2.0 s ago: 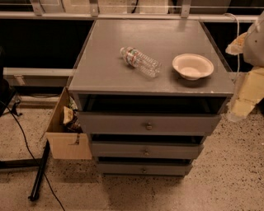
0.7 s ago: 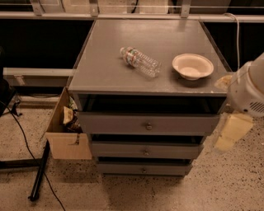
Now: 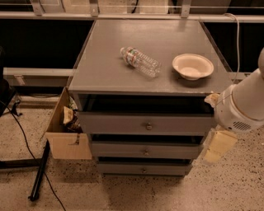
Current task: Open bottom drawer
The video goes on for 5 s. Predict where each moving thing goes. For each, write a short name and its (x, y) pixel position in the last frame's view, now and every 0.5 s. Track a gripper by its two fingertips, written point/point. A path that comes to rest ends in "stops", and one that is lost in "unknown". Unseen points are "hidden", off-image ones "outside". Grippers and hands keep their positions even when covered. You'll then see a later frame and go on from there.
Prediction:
white gripper with yellow fingers: (205, 100)/(207, 163) (203, 113)/(205, 173) (201, 124)/(200, 180) (193, 137)/(192, 190) (189, 143)/(188, 192) (179, 150)/(179, 196) (172, 160)/(173, 204) (173, 168)/(173, 209) (171, 173)/(172, 209) (170, 172)/(170, 209) (169, 169)/(168, 208)

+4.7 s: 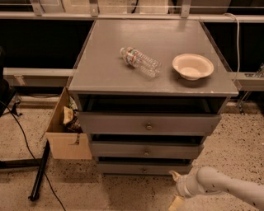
white gripper with yellow fingers: (170, 171)/(170, 209) (168, 168)/(168, 206) (167, 166)/(167, 203) (167, 165)/(166, 202) (166, 164)/(165, 201) (166, 162)/(163, 198) (165, 161)/(163, 195) (166, 160)/(163, 193) (166, 159)/(163, 192) (166, 158)/(161, 190) (165, 157)/(160, 189)

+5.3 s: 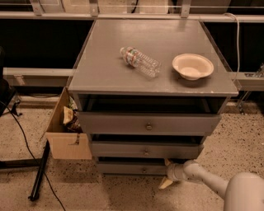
grey drawer with round knob: (144, 166) (144, 166) (144, 166) (144, 166) (144, 167) (144, 169) (144, 171) (144, 172) (144, 172) (144, 173) (144, 175)
white gripper with yellow fingers: (165, 157)/(159, 188) (163, 157)/(158, 189) (163, 157)/(158, 190) (163, 158)/(158, 191) (163, 160)/(160, 193) (164, 163)/(162, 195) (166, 166)/(164, 198) (168, 167)/(166, 200) (168, 168)/(166, 201) (169, 170)/(167, 202) (171, 174)/(170, 206)

